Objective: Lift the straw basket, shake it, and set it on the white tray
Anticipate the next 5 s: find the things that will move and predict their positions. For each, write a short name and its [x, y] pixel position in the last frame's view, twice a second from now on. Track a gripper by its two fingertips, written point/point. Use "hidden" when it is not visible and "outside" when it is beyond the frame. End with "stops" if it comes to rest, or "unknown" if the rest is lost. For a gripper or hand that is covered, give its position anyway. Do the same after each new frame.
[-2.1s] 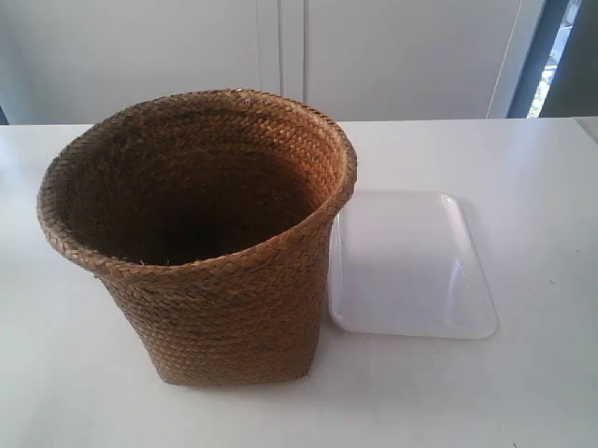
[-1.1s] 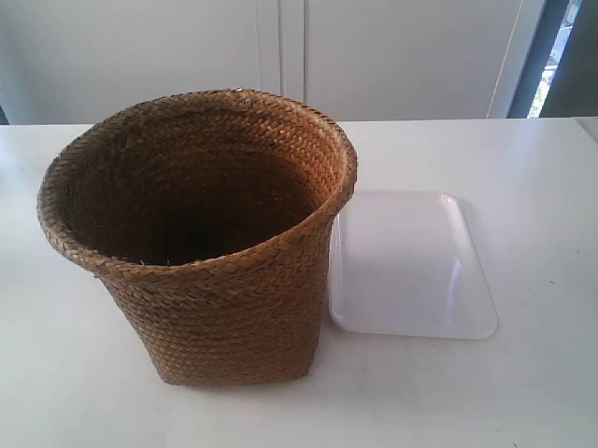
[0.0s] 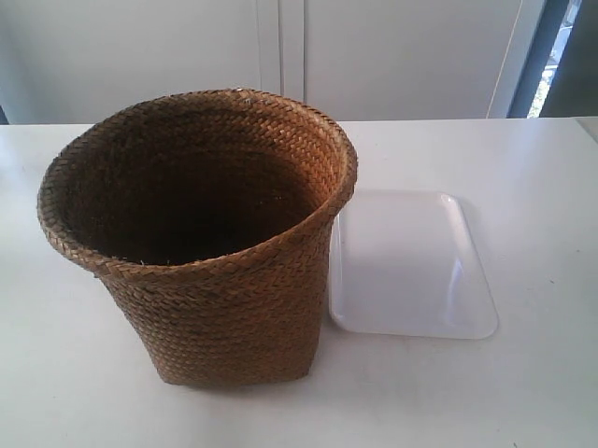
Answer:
woven straw basket: [204, 231] [204, 231] [204, 231] [204, 231] [204, 231] [207, 231] [209, 231] [205, 230] [207, 222] [212, 188] [202, 176]
robot's left gripper: outside [30, 139]/[44, 138] [43, 132]/[89, 122] [62, 146]/[107, 136] [86, 162]/[127, 152] [90, 160]/[130, 149] [91, 156]/[132, 145] [102, 171]/[141, 161] [124, 159]/[138, 155] [117, 129]/[131, 125] [107, 117]/[122, 114]
robot's right gripper: outside [461, 86]/[502, 86] [371, 96]/[427, 107] [320, 135]/[375, 141] [309, 157]/[363, 161] [305, 177]/[357, 182] [308, 181]/[362, 177] [296, 180]/[351, 174] [305, 179]/[334, 176] [310, 144]/[338, 140] [311, 139]/[338, 133]

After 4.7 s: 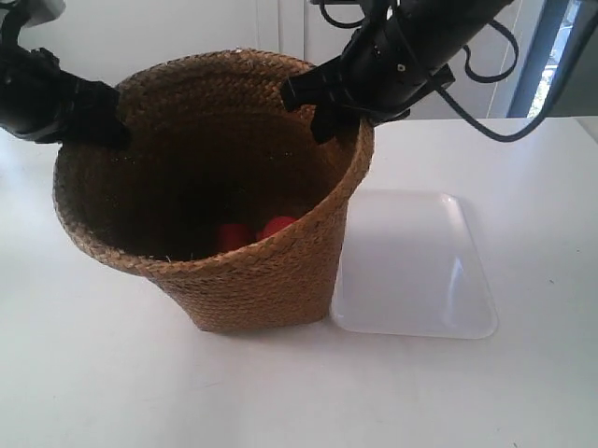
woven straw basket: [218, 185] [192, 171] [197, 170] [212, 138] [211, 143] [198, 165] [184, 173] [184, 166] [183, 117] [183, 151] [182, 184]
red cylinder: [279, 233] [259, 226] [270, 232] [299, 202] [285, 214] [259, 238] [242, 247] [244, 247] [253, 184] [248, 213] [243, 242]
red cylinder: [233, 242] [210, 231] [219, 234] [234, 206] [222, 220] [203, 246] [187, 252] [180, 253] [178, 190] [178, 227] [177, 264]
red cylinder: hidden [207, 273] [219, 277] [240, 248] [237, 259] [220, 283] [202, 290] [211, 289] [221, 231] [233, 262] [244, 293]
red cylinder: hidden [249, 260] [261, 265] [285, 240] [279, 252] [259, 275] [241, 283] [250, 282] [270, 223] [267, 247] [264, 272]
robot's left gripper: [120, 136]/[133, 131] [97, 101]/[111, 98] [103, 112]/[117, 109] [111, 100]/[124, 98] [114, 93]/[128, 91] [112, 103]/[126, 103] [90, 99]/[105, 98] [85, 112]/[99, 111] [48, 38]/[63, 36] [51, 56]/[67, 54] [70, 92]/[84, 93]
robot's right gripper: [314, 139]/[341, 134] [293, 138]/[319, 131] [300, 139]/[326, 131] [304, 120]/[331, 111] [313, 108]/[340, 98] [306, 139]/[331, 130] [302, 138]/[328, 132] [309, 126]/[336, 118] [299, 71]/[329, 64] [301, 66]/[331, 57] [293, 102]/[321, 94]

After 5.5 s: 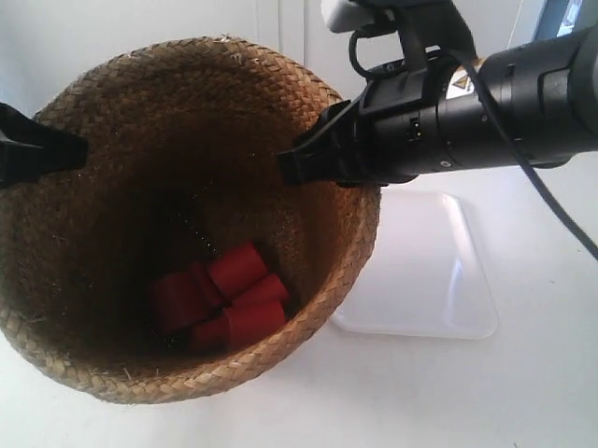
woven straw basket: [181, 218] [179, 228] [178, 234] [178, 237] [178, 240] [175, 238] [171, 235] [218, 161] [275, 133] [340, 137] [396, 141]
red cylinder: [237, 271] [244, 275] [248, 279] [249, 285] [249, 290] [252, 279] [255, 263] hidden hidden hidden hidden
red cylinder: [176, 301] [188, 303] [193, 306] [186, 308] [179, 310] [185, 298] [193, 282] [211, 251] hidden hidden hidden
red cylinder: [255, 324] [258, 334] [255, 341] [243, 342] [230, 343] [223, 342] [216, 340] hidden hidden hidden hidden
red cylinder: [262, 296] [262, 307] [261, 316] [261, 323] [260, 329] [263, 318] [267, 303] hidden hidden hidden hidden
robot's left gripper: [74, 142]/[89, 142] [52, 58]/[67, 57] [71, 134]/[86, 134] [80, 146]/[94, 147] [60, 144]/[75, 144] [67, 155]/[82, 156] [49, 161]/[65, 161] [55, 80]/[70, 78] [125, 62]/[139, 55] [204, 68]/[218, 61] [268, 83]/[283, 78]
robot's right gripper: [291, 159]/[317, 150] [282, 66]/[312, 57] [288, 142]/[314, 133] [286, 165]/[311, 155] [292, 147]/[318, 137] [291, 162]/[317, 151] [288, 152]/[313, 143] [331, 67]/[359, 61] [405, 57]/[433, 53] [459, 75]/[486, 73] [508, 87]/[535, 85]

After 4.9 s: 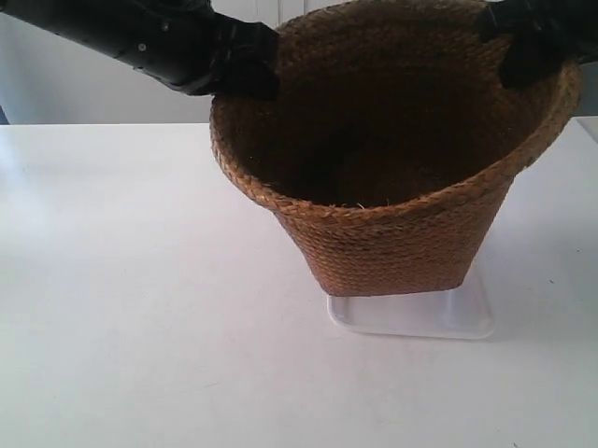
woven straw basket: [392, 140] [415, 144] [422, 168] [431, 167] [445, 168] [451, 168] [451, 167] [446, 166] stops
robot's left gripper: [262, 81]/[277, 76] [292, 80]/[307, 76] [313, 96]/[327, 93] [317, 100]/[331, 96] [318, 101]/[333, 97] [291, 85]/[338, 76] [291, 85]/[338, 76] [292, 90]/[338, 81] [293, 97]/[339, 89] [285, 69]/[333, 61] [267, 49]/[272, 50]
robot's right gripper: [506, 82]/[533, 79] [528, 98]/[554, 97] [533, 133]/[559, 134] [541, 130]/[567, 130] [540, 131]/[566, 130] [553, 134]/outside [551, 126]/outside [537, 108]/outside [529, 82]/[595, 69] [522, 65]/[589, 53] outside

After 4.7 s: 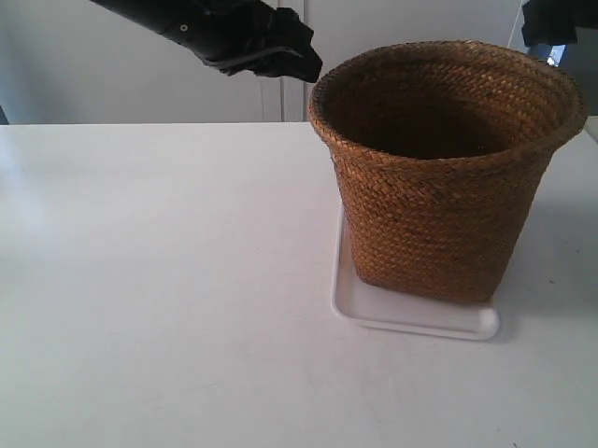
robot's left gripper: [277, 60]/[325, 55] [238, 70]/[241, 70] [92, 124]/[96, 124] outside/[1, 288] outside outside outside outside outside outside outside
robot's right gripper: [529, 38]/[596, 26] outside outside outside outside outside outside outside outside stops

